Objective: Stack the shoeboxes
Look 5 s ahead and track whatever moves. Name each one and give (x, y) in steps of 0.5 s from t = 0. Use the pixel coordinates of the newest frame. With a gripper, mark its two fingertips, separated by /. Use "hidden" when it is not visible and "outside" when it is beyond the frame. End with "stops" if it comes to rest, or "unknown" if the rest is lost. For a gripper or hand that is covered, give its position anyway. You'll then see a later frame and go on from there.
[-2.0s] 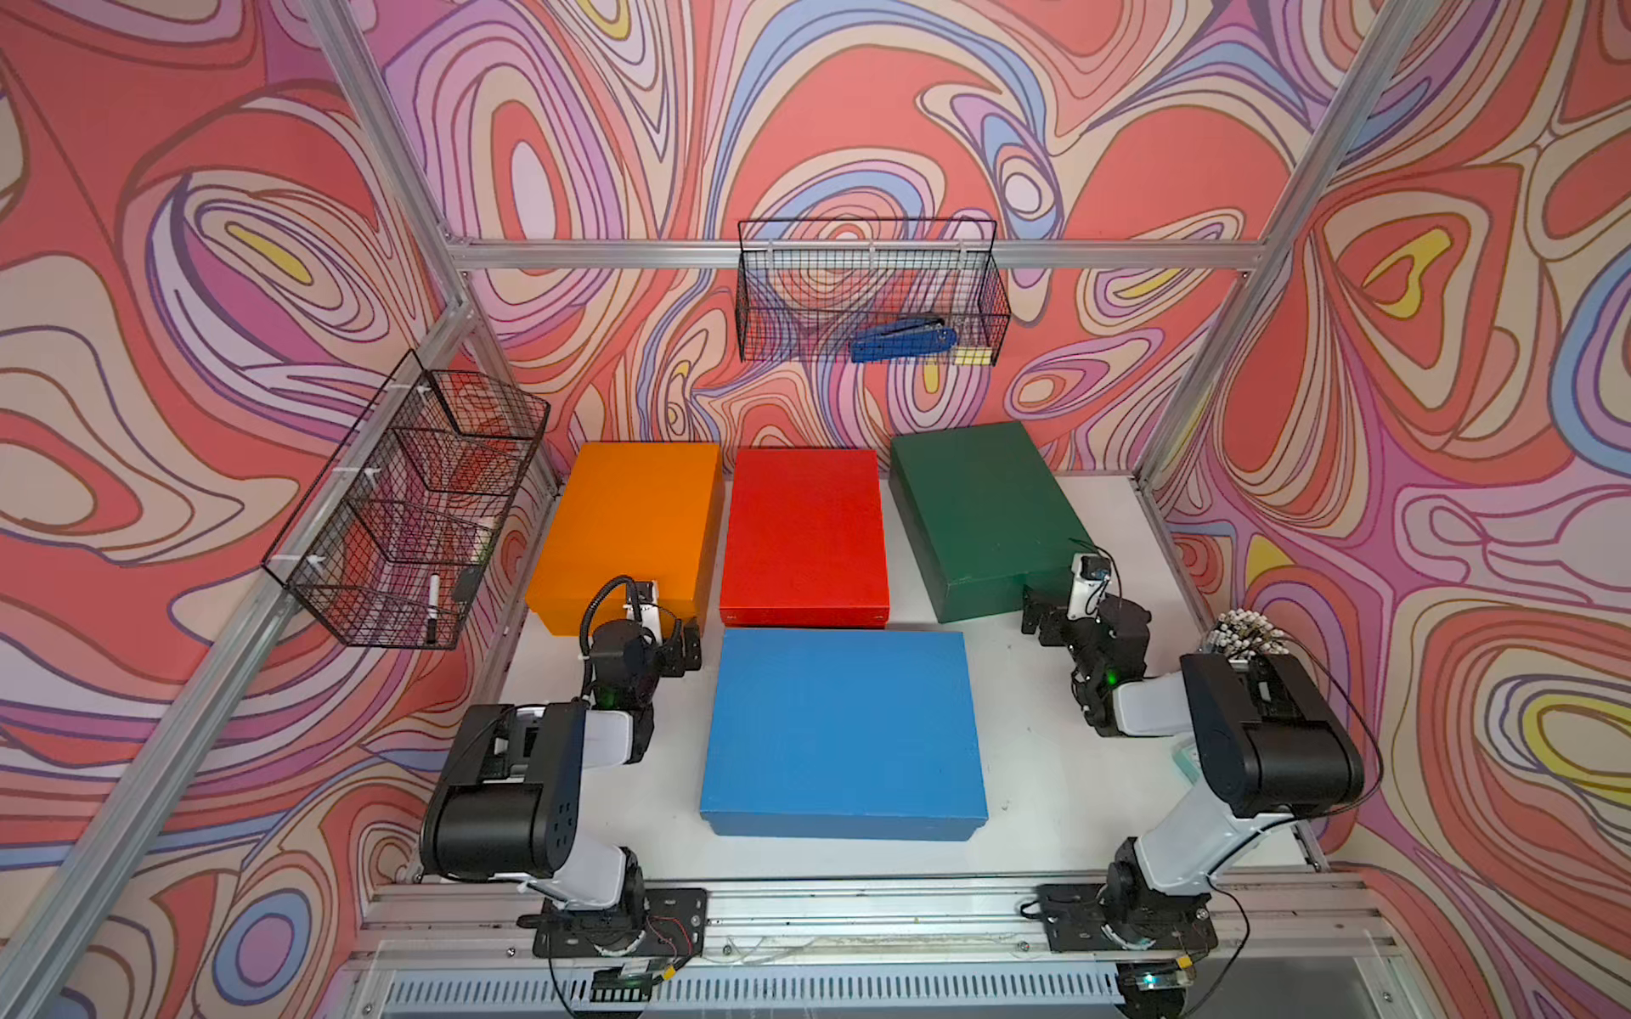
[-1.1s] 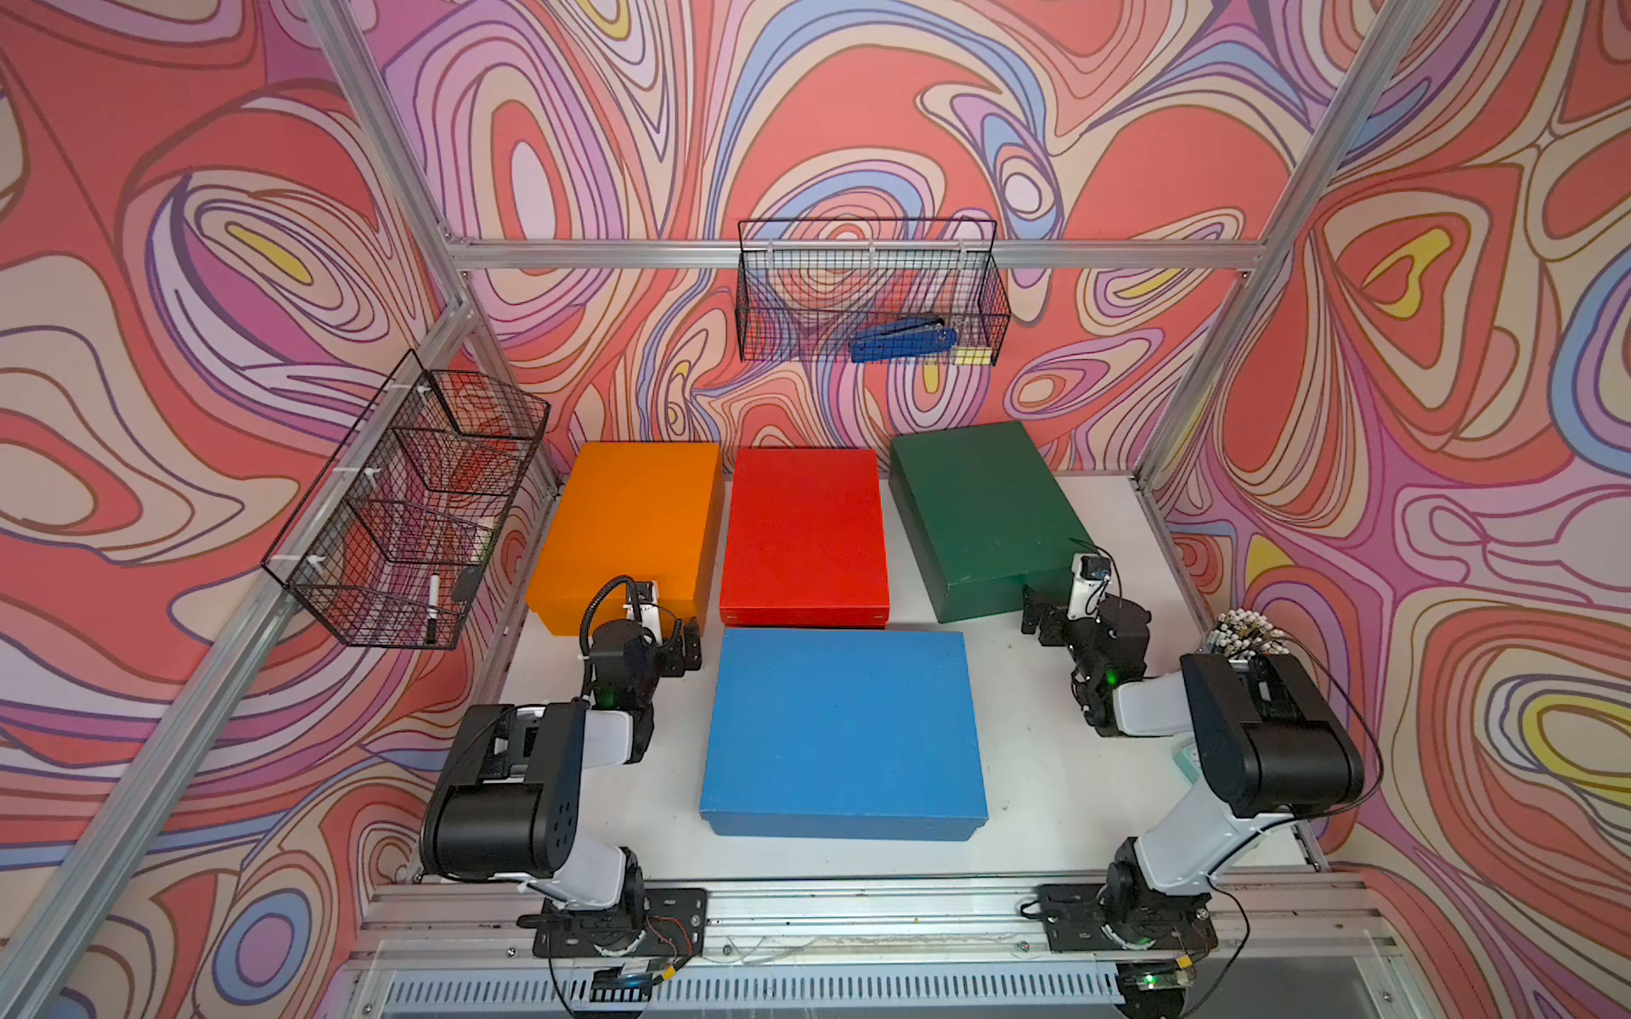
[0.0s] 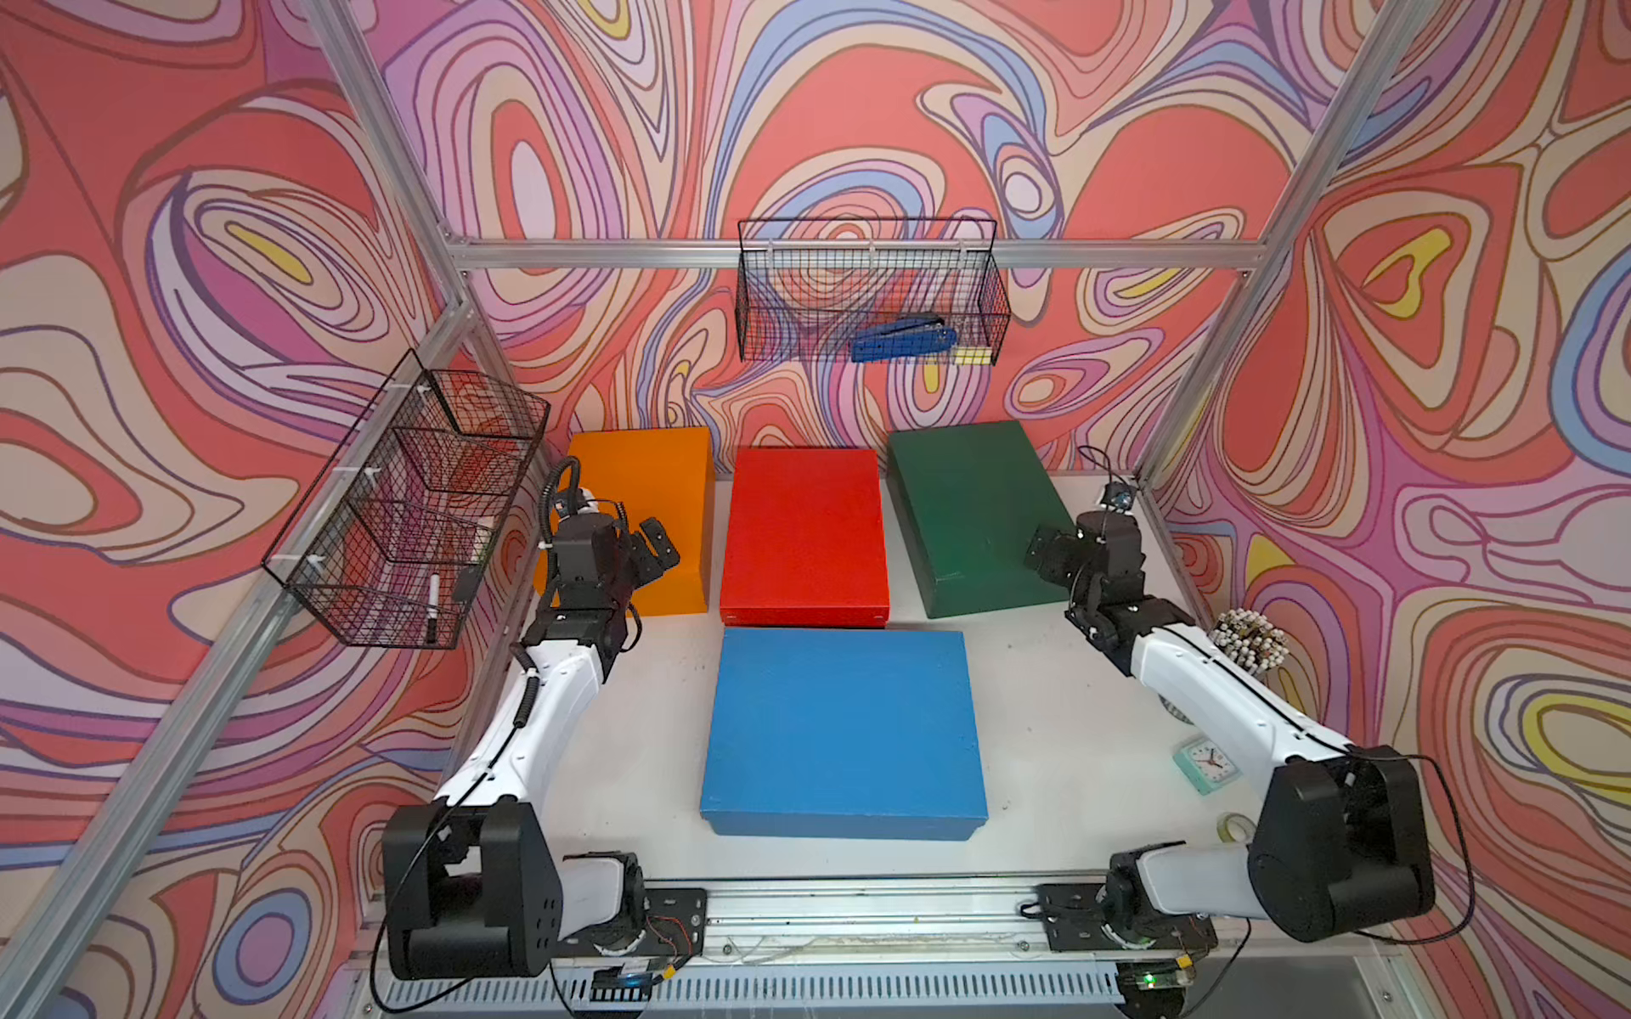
blue shoebox: (844, 731) (844, 731) (844, 731) (844, 731) (844, 731) (843, 731) (839, 721) (827, 683) (817, 627) (806, 571) (801, 538)
robot's left gripper: (600, 555)/(658, 526) (629, 591)/(681, 557) (656, 659)/(704, 624) (686, 731)/(730, 690) (709, 733)/(748, 690) (723, 717)/(755, 686) (717, 708)/(747, 679) (689, 676)/(724, 645) (665, 616)/(711, 584) (672, 560)/(714, 528) (677, 538)/(725, 500)
robot's right gripper: (1045, 531)/(1109, 551) (1005, 542)/(1060, 563) (963, 627)/(1013, 645) (938, 701)/(984, 723) (927, 697)/(966, 721) (927, 697)/(960, 718) (930, 687)/(961, 707) (917, 637)/(948, 652) (878, 556)/(912, 567) (855, 500)/(896, 508) (858, 480)/(905, 489)

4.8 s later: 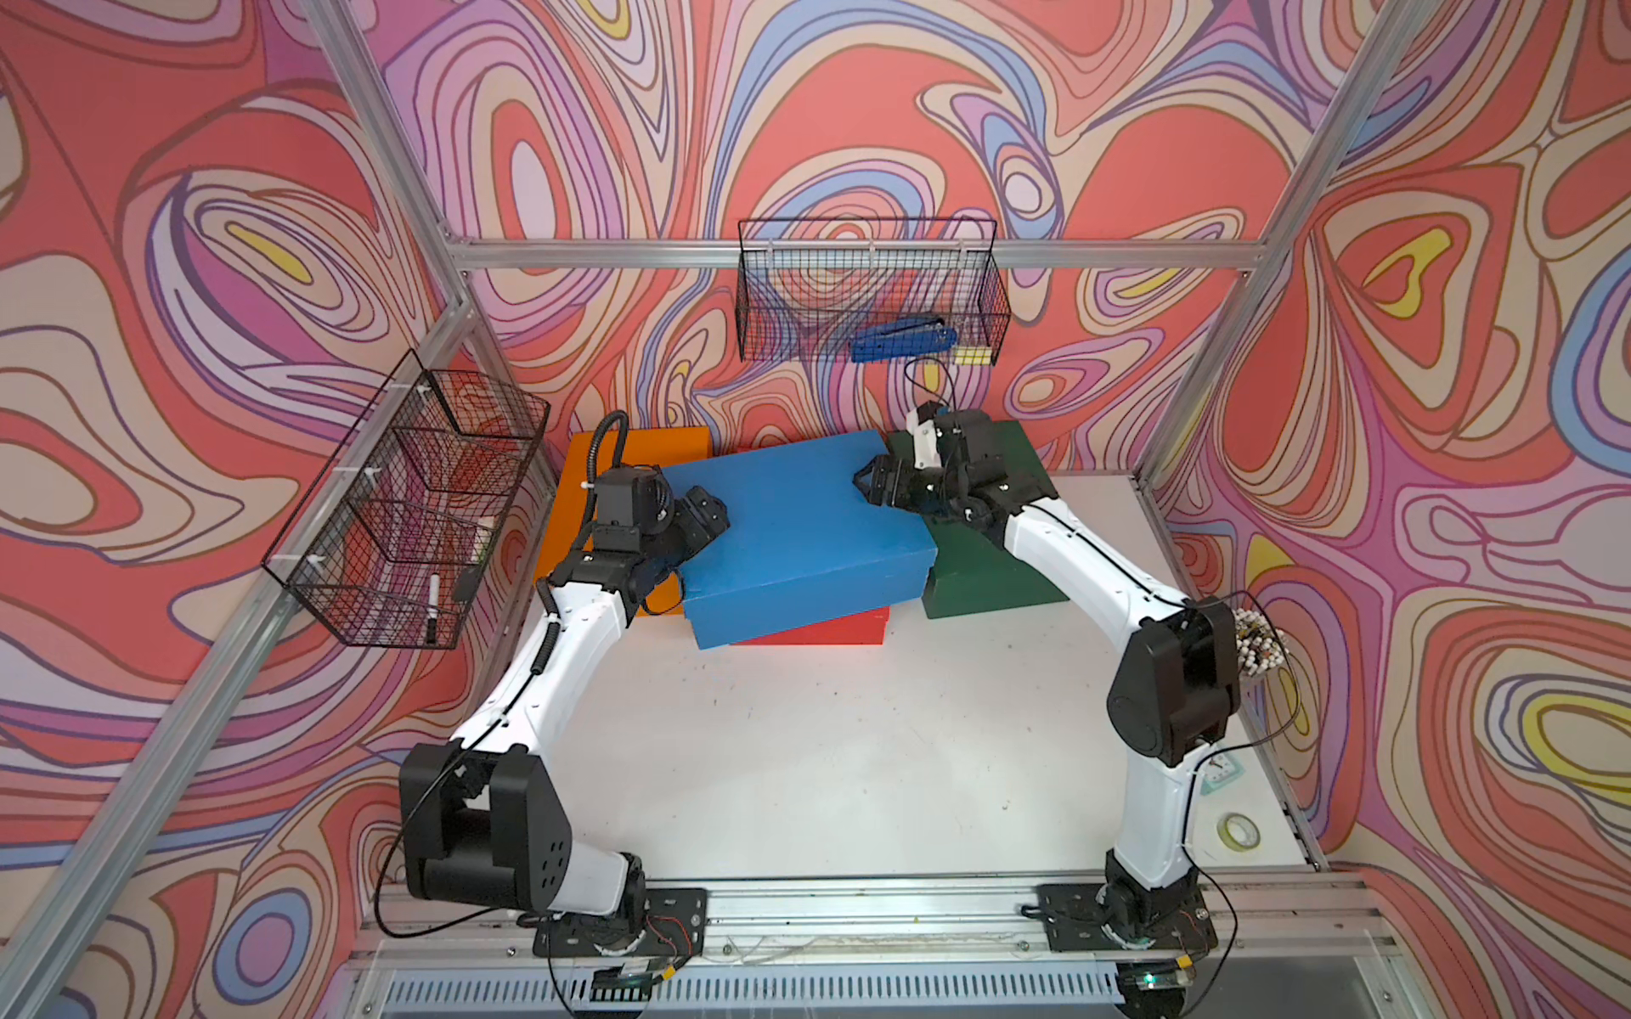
robot's left gripper: (680, 543)/(724, 506) (633, 518)/(690, 480) (634, 458)/(650, 450) (671, 448)/(672, 447) (679, 459)/(680, 458) (685, 478)/(686, 477) (702, 518)/(703, 517) (690, 531)/(691, 530) (699, 554)/(700, 553) (686, 567)/(687, 566) (699, 614)/(700, 613)
robot's right gripper: (855, 479)/(899, 488) (888, 468)/(941, 476) (958, 536)/(960, 536) (926, 580)/(927, 580) (900, 546)/(901, 546) (895, 522)/(897, 522) (904, 508)/(905, 508) (906, 517)/(908, 517) (896, 510)/(897, 510) (915, 555)/(916, 555) (904, 574)/(905, 574)

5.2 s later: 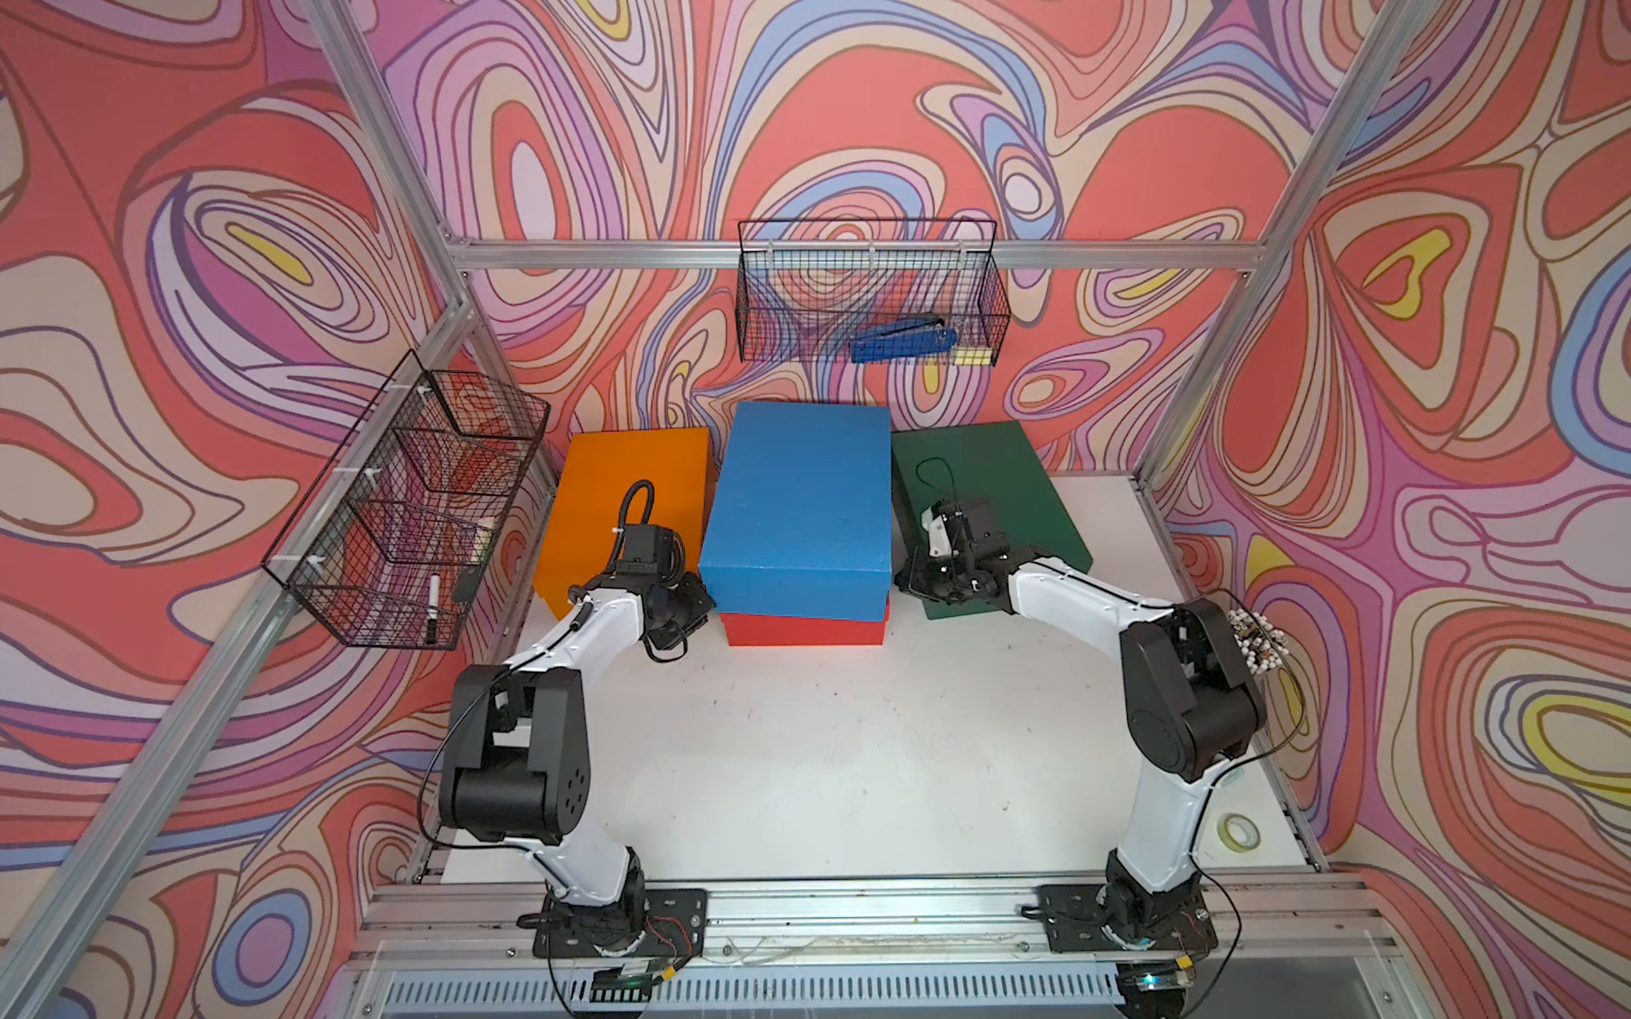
robot's left gripper: (703, 615)/(704, 614) (707, 612)/(709, 611) (692, 594)/(693, 593) (696, 584)/(697, 583) (708, 582)/(710, 581) (701, 583)/(703, 582) (665, 573)/(666, 572) (691, 544)/(716, 532) (845, 508)/(911, 514) (928, 543)/(998, 566) (955, 564)/(1023, 587)
robot's right gripper: (898, 578)/(899, 579) (888, 579)/(889, 579) (898, 557)/(899, 557) (892, 521)/(893, 522) (897, 518)/(899, 519) (897, 531)/(898, 531) (918, 528)/(919, 529) (982, 516)/(984, 516) (1019, 532)/(1052, 544) (1062, 522)/(1095, 538) (1052, 506)/(1086, 524)

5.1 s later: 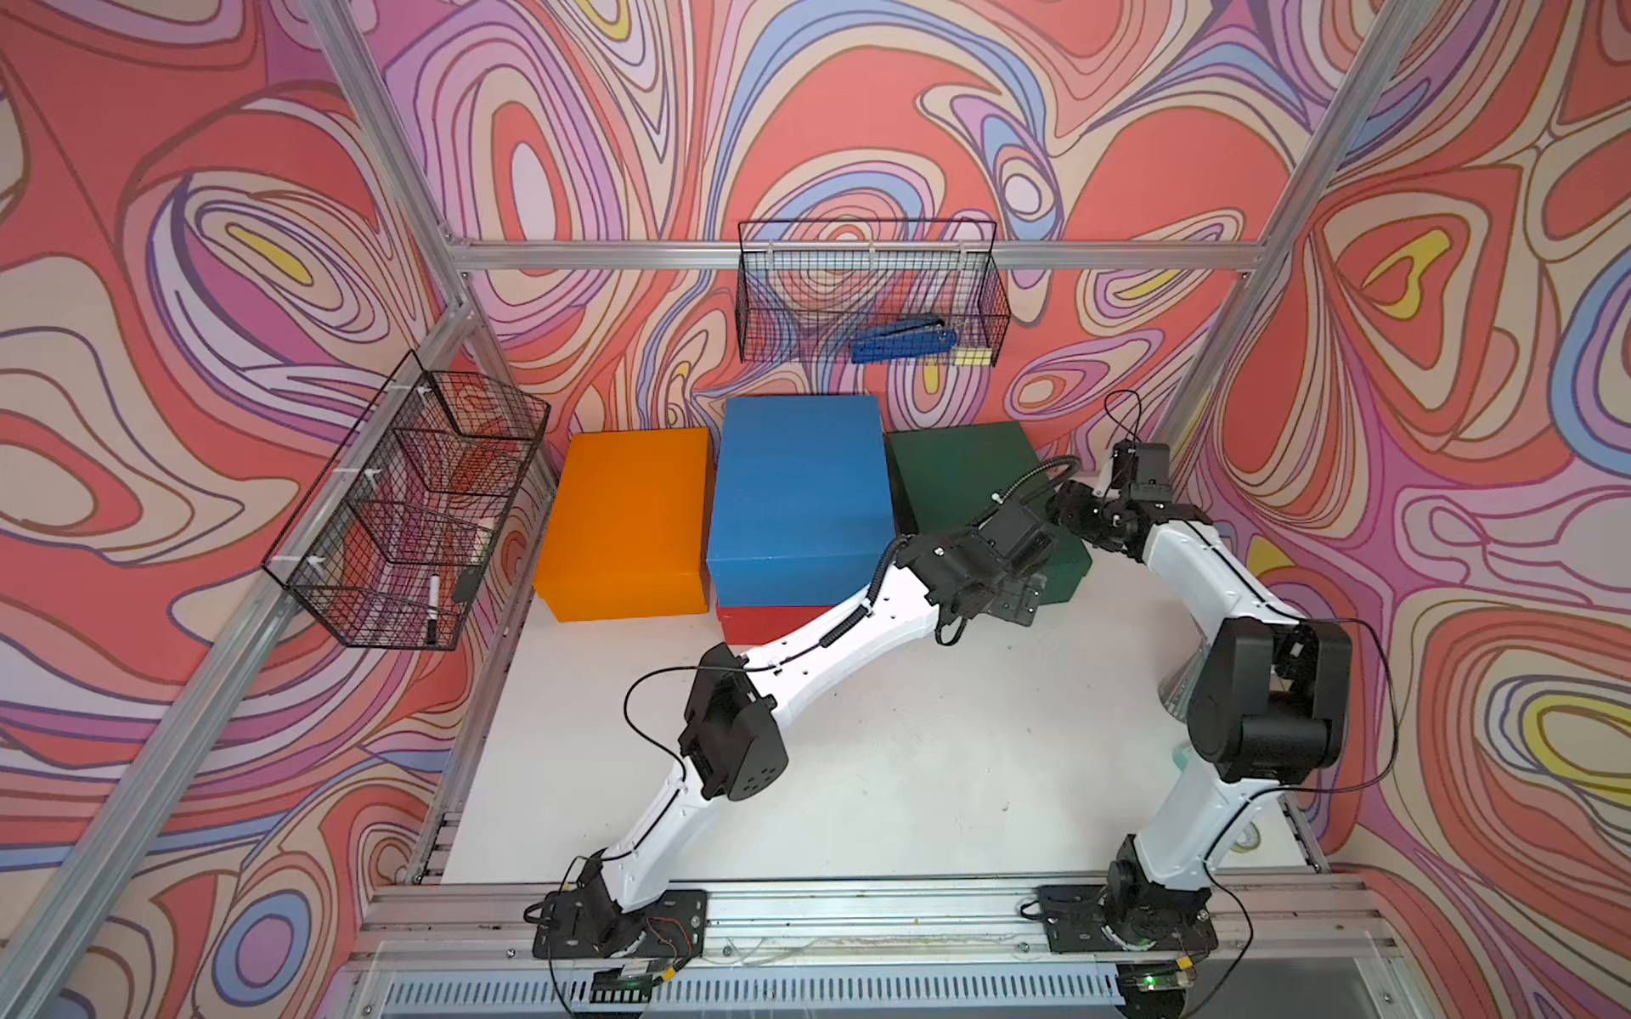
green shoebox: (986, 520) (986, 520) (986, 522) (995, 531) (996, 535) (996, 535) (996, 535) (997, 535) (1003, 538) (1012, 539) (1018, 546)
robot's left gripper: (955, 566)/(1023, 588) (922, 569)/(985, 573) (927, 576)/(991, 580) (921, 605)/(982, 608) (958, 619)/(1022, 626) (940, 539)/(1008, 546) (918, 550)/(980, 558) (918, 556)/(979, 566) (926, 566)/(987, 570) (939, 574)/(999, 575) (938, 581)/(997, 579)
robot's right gripper: (1051, 504)/(1085, 522) (1053, 511)/(1085, 528) (1048, 527)/(1074, 544) (1055, 557)/(1080, 577) (1073, 571)/(1109, 597) (1066, 545)/(1099, 570) (1058, 546)/(1089, 570) (1057, 546)/(1088, 570) (1059, 549)/(1090, 575) (1067, 556)/(1094, 583) (1069, 570)/(1095, 599)

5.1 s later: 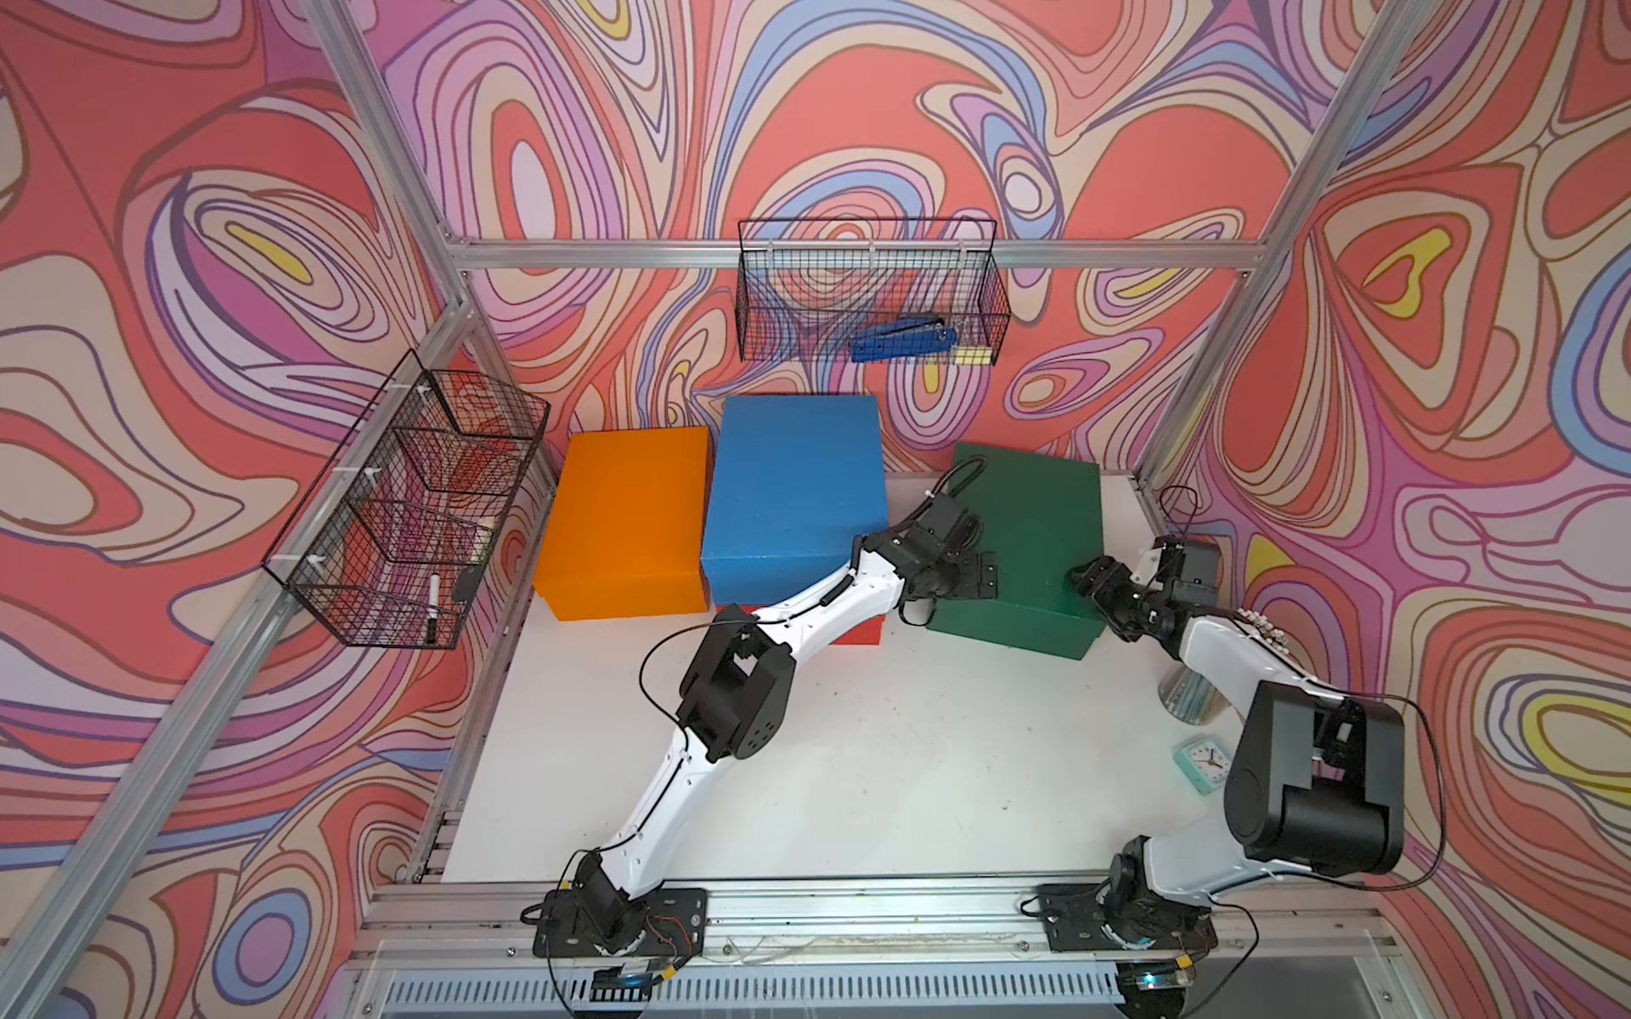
blue shoebox: (798, 499) (798, 499) (798, 499) (798, 499) (798, 499) (798, 499) (798, 499) (798, 499) (791, 499) (755, 499) (716, 499)
green shoebox: (1019, 548) (1016, 546) (1020, 546) (1032, 547) (1037, 540) (1048, 511) (1053, 481) (1034, 485) (1000, 492) (921, 519) (937, 581)
robot's left gripper: (937, 584)/(997, 582) (937, 583)/(992, 580) (942, 572)/(995, 567) (943, 547)/(1000, 542) (941, 531)/(999, 528) (944, 511)/(1005, 507) (946, 489)/(1012, 487) (938, 484)/(1005, 484) (900, 492)/(971, 494) (832, 480)/(908, 479) (834, 534)/(906, 539)
robot's right gripper: (1068, 574)/(1095, 604) (1068, 569)/(1088, 593) (1079, 565)/(1097, 588) (1096, 561)/(1111, 582) (1106, 556)/(1117, 572) (1126, 526)/(1136, 541) (1145, 502)/(1153, 516) (1139, 502)/(1146, 516) (1112, 502)/(1117, 515) (975, 571)/(985, 582) (923, 487)/(930, 495)

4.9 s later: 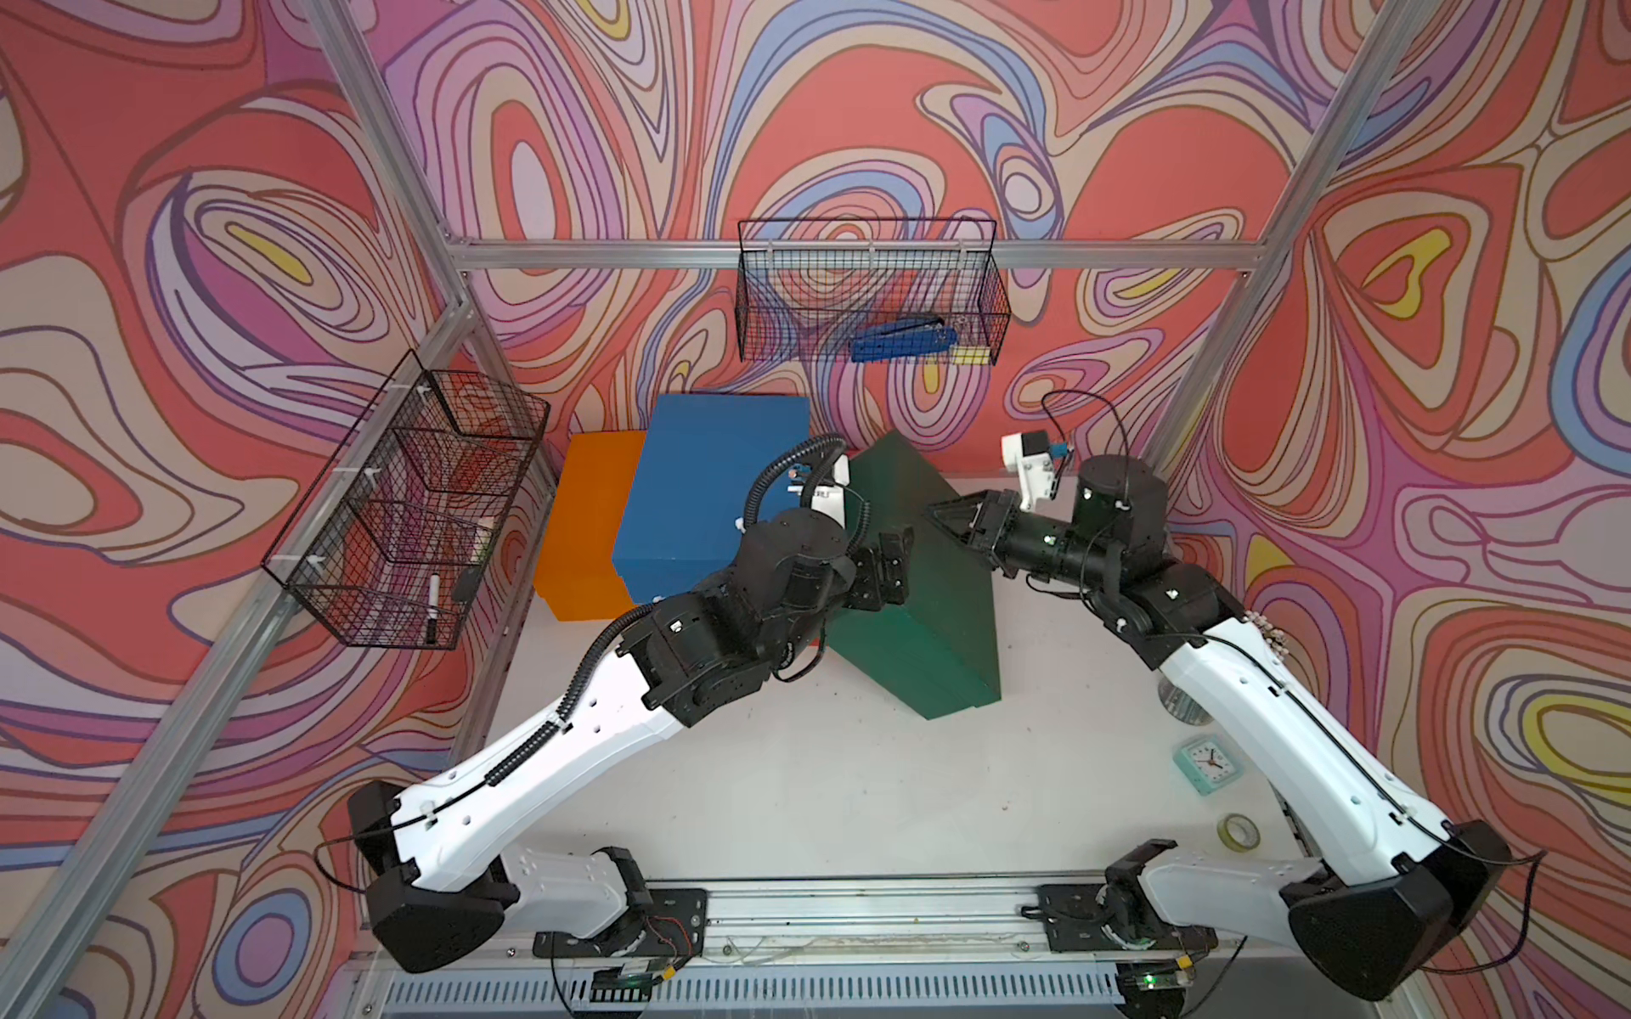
blue shoebox: (716, 499) (714, 499) (714, 499) (714, 499) (714, 499) (714, 499) (714, 499) (725, 499) (749, 497) (775, 502) (772, 502)
green shoebox: (915, 576) (1011, 596) (1038, 597) (1002, 599) stops
robot's left gripper: (838, 525)/(910, 530) (831, 538)/(902, 541) (866, 534)/(939, 538) (884, 518)/(959, 522) (687, 493)/(764, 473) (629, 527)/(699, 496) (591, 519)/(653, 482) (628, 524)/(677, 486) (665, 523)/(711, 486) (684, 529)/(732, 494) (642, 542)/(664, 523)
robot's right gripper: (926, 510)/(933, 518) (921, 513)/(932, 521) (1019, 509)/(1042, 519) (1048, 513)/(1094, 527) (946, 501)/(968, 506) (847, 535)/(874, 536) (828, 551)/(859, 552) (829, 549)/(861, 550) (835, 559)/(865, 561) (859, 575)/(884, 577) (885, 572)/(887, 572)

